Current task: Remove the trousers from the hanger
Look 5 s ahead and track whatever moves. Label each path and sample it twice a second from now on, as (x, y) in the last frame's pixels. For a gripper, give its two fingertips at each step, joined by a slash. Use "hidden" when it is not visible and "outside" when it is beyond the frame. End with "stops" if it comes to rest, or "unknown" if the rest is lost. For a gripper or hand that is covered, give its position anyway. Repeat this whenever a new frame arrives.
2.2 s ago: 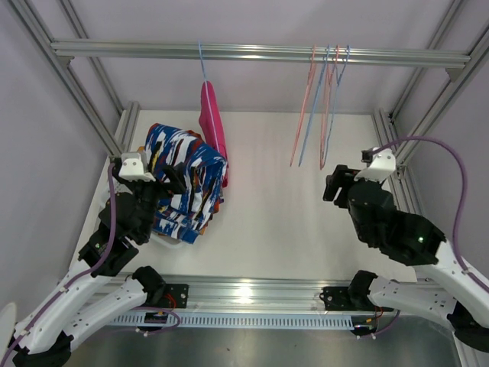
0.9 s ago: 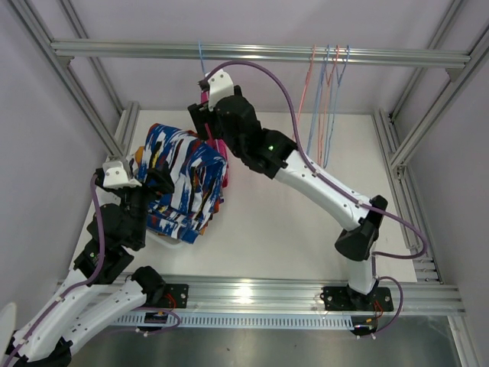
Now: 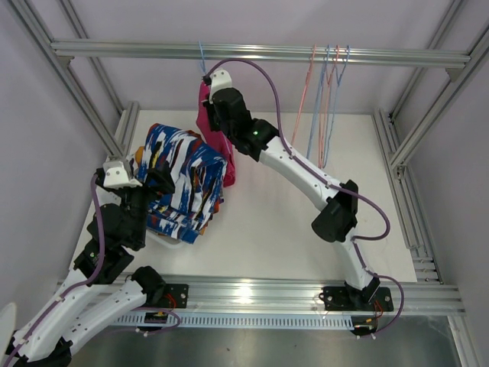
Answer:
pink trousers: (217, 135) (237, 147) (256, 159) (262, 162) (267, 158) (265, 160) (254, 174) (256, 190) (255, 201) stops
blue wire hanger: (217, 106) (237, 107) (258, 108) (266, 107) (269, 104) (268, 107) (262, 125) (258, 148) (254, 166) (255, 171) (254, 172)
left gripper: (158, 143)/(167, 163) (158, 143)/(179, 167) (159, 143)/(192, 170) (171, 153)/(205, 176) (173, 162)/(209, 182) (180, 170)/(217, 189) (202, 180)/(233, 199) (222, 186)/(249, 210) (230, 188)/(253, 214) stops
right gripper: (212, 128)/(217, 128) (230, 132)/(236, 132) (249, 136)/(255, 136) (258, 137)/(263, 137) (260, 136)/(265, 136) (259, 139)/(264, 139) (254, 151)/(259, 151) (251, 169)/(256, 169) (249, 182)/(254, 182) (249, 186)/(255, 186) (249, 187)/(254, 187)

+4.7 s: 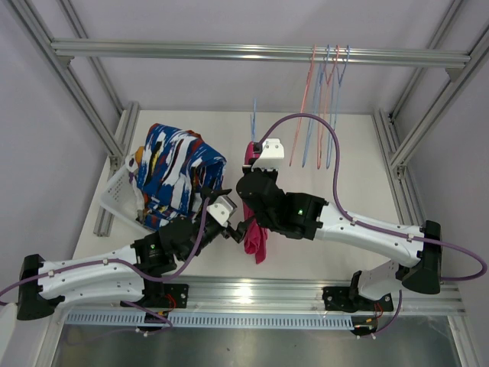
blue wire hanger: (255, 171) (253, 173) (259, 176) (261, 182) (256, 184) (256, 183) (264, 183) (271, 185) (273, 186) (275, 189) (279, 191)
left gripper: (231, 190)/(255, 216) (232, 190)/(254, 216) (231, 188)/(256, 214) (230, 187)/(258, 212) (225, 187)/(256, 208) (219, 188)/(255, 209) (209, 191)/(253, 206) (207, 198)/(253, 208) (217, 199)/(260, 213) (233, 199)/(261, 210) (246, 195)/(258, 201)
right gripper: (250, 187)/(255, 187) (248, 188)/(253, 188) (255, 196)/(260, 196) (258, 203)/(262, 203) (253, 206)/(257, 206) (250, 204)/(255, 204) (256, 207)/(260, 208) (261, 209)/(264, 211) (263, 211)/(267, 212) (269, 213)/(272, 215) (277, 218)/(281, 219)

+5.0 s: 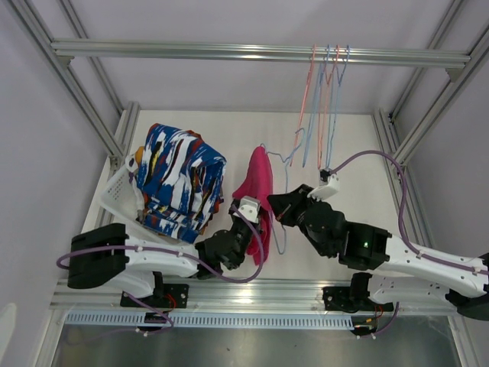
pink trousers: (255, 200) (252, 211) (204, 193) (155, 176) (109, 175) (87, 193) (117, 200) (143, 201) (150, 196) (153, 191) (153, 189)
blue wire hanger: (280, 191) (275, 185) (277, 192) (279, 199) (278, 202) (277, 202) (283, 201) (288, 200) stops
pink wire hanger: (303, 107) (303, 107) (305, 105) (307, 104) (308, 103) (308, 103) (312, 103) stops
left gripper: (246, 196)/(258, 202) (238, 188)/(247, 191) (184, 181)/(188, 187) (129, 173)/(129, 182) (90, 176)/(89, 186) (75, 190)/(76, 198) (107, 187)/(109, 193) (136, 179)/(140, 184) (150, 167)/(156, 172) (155, 152)/(168, 155) (153, 140)/(177, 138)

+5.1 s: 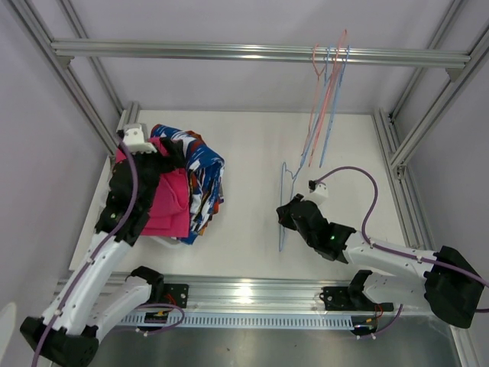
blue wire hanger: (287, 199) (269, 203) (264, 200) (271, 196) (285, 189) (294, 184) (290, 190) (269, 201) (259, 183) (262, 140) (272, 110)
pink wire hanger: (314, 103) (302, 105) (303, 106) (304, 106) (302, 107) (299, 106) (304, 107) (295, 105) (298, 106) (306, 107) (303, 107)
left gripper: (157, 141)/(180, 141) (143, 144)/(173, 139) (132, 145)/(164, 138) (132, 146)/(164, 139) (134, 146)/(165, 139) stops
right gripper: (279, 222)/(283, 224) (262, 231)/(266, 232) (256, 230)/(260, 232) (262, 227)/(267, 228) (274, 220)/(279, 220) (280, 214)/(284, 215) (277, 219)/(282, 219) (263, 231)/(268, 231) (254, 215)/(259, 215) (255, 173)/(260, 173) (263, 142)/(267, 142)

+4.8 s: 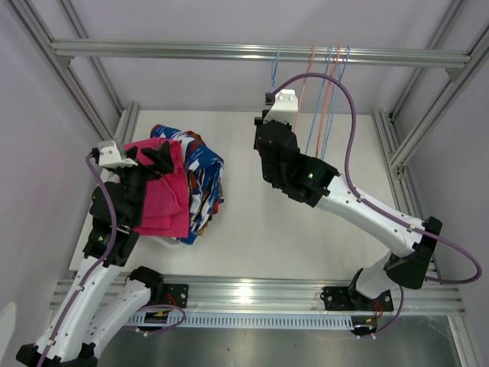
blue wire hanger: (276, 112) (265, 106) stops
pink wire hanger: (300, 107) (308, 107) (304, 107) (301, 107) (298, 107) (295, 107) (293, 107) (290, 106) (287, 106) (284, 106) (282, 106)
blue wire hanger: (317, 107) (316, 107) (317, 107) (315, 107) (311, 107) (308, 107) (304, 107) (301, 106) (297, 106) (293, 106) (290, 106)
pink wire hanger: (325, 107) (325, 107) (325, 107) (323, 107) (319, 107) (315, 107) (311, 107) (307, 106) (303, 106) (299, 106) (295, 106)
blue wire hanger: (333, 107) (333, 107) (333, 107) (330, 107) (326, 107) (322, 107) (317, 107) (313, 106) (308, 106) (304, 106) (300, 106)
right gripper: (264, 144)/(269, 144) (259, 137)/(264, 137) (261, 137)/(267, 137) (262, 140)/(269, 140) (262, 143)/(272, 143) (262, 147)/(274, 146) (263, 150)/(277, 149) (263, 154)/(279, 152) (264, 157)/(281, 155) (264, 160)/(284, 158) (264, 164)/(286, 161)

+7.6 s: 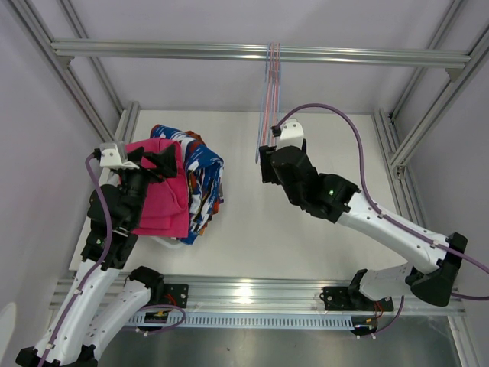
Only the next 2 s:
left gripper: (143, 148)/(174, 144) (144, 150)/(176, 149) (136, 156)/(168, 156) (126, 179)/(157, 176) (125, 180)/(157, 177)
right gripper: (267, 182)/(300, 177) (279, 193)/(324, 187) (305, 192)/(358, 195) (308, 192)/(360, 201) (305, 196)/(356, 203)

